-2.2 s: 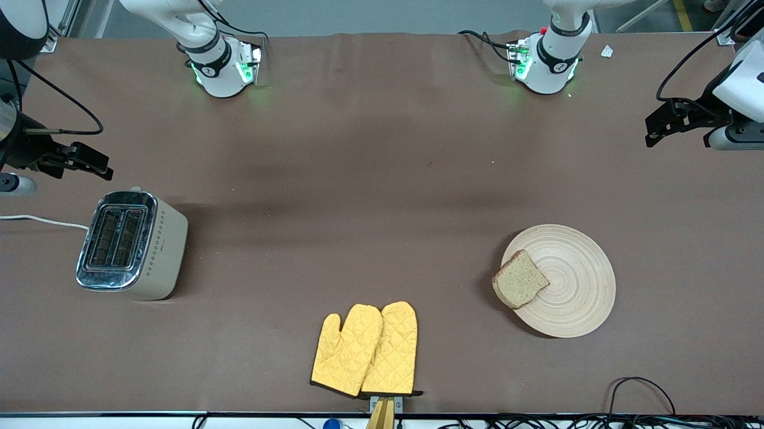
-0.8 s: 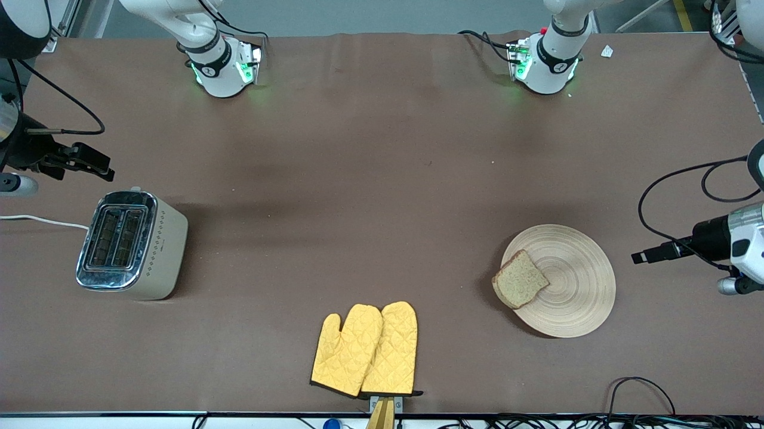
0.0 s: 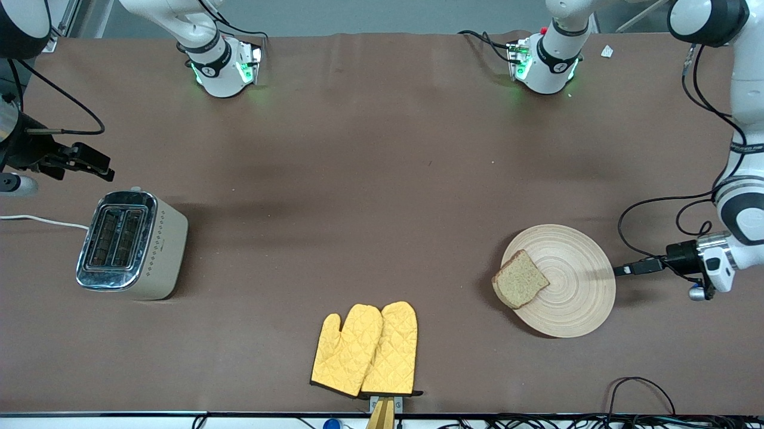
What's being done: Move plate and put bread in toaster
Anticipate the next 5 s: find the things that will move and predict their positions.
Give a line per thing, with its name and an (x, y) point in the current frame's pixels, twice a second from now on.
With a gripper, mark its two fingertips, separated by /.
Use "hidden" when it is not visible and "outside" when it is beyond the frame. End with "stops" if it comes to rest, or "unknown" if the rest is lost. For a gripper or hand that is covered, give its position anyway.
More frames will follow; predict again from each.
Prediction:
round wooden plate: (559, 280) (559, 280) (559, 280) (552, 279) (544, 278) (509, 270) (450, 255) (391, 241) (360, 235) stops
slice of bread: (521, 280) (521, 280) (521, 280) (514, 280) (505, 281) (469, 272) (411, 254) (352, 237) (322, 229) stops
robot's left gripper: (616, 273)/(625, 269) (605, 273)/(610, 272) (605, 275)/(608, 274) (606, 276)/(607, 276) (603, 275)/(604, 275) (571, 271)/(572, 272) (481, 254)/(482, 256) (415, 245)/(416, 246) (406, 240)/(407, 241) (406, 247)/(412, 250) (478, 285)/(495, 291)
robot's right gripper: (65, 176)/(111, 177) (66, 176)/(111, 177) (65, 176)/(111, 177) (65, 176)/(111, 177) (65, 176)/(111, 177) (72, 173)/(117, 174) (120, 190)/(163, 187) (223, 235)/(260, 234) (251, 253)/(284, 253) (269, 246)/(300, 246) (283, 243)/(308, 242)

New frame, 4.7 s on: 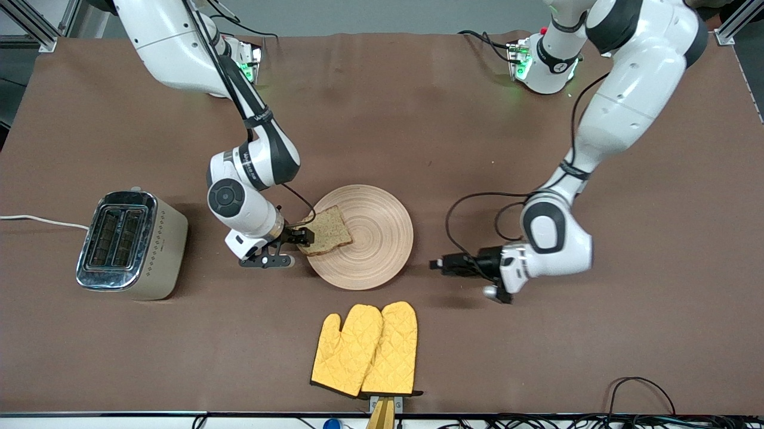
slice of bread: (323, 231) (325, 230) (327, 229) (329, 229) (265, 226) (196, 223) (149, 224) (112, 228) (105, 232) (110, 236) (114, 241)
robot's left gripper: (428, 264)/(438, 269) (523, 292)/(543, 300) (594, 278)/(620, 288) (638, 234)/(677, 240) (679, 188)/(730, 192) (693, 166)/(748, 168) (663, 140)/(716, 141) (659, 139)/(712, 139) stops
robot's right gripper: (276, 244)/(307, 244) (288, 241)/(311, 240) (296, 238)/(311, 238) (304, 235)/(306, 235) (272, 219)/(275, 219) (182, 215)/(185, 215) (79, 215)/(83, 217) (67, 217)/(71, 218) (71, 221)/(75, 222) (76, 224)/(80, 225) (85, 235)/(89, 236)

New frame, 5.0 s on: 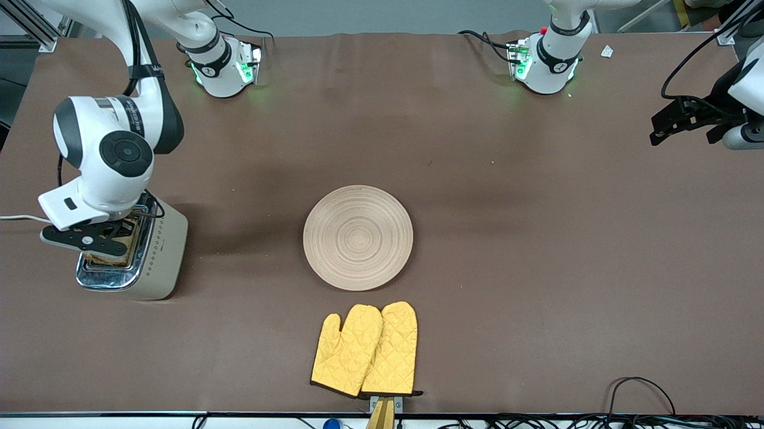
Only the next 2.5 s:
robot's right gripper: (86, 235)/(89, 236) (89, 246)/(92, 247) (81, 240)/(114, 248) (92, 225)/(137, 238) (68, 185)/(114, 196) (12, 158)/(65, 162)

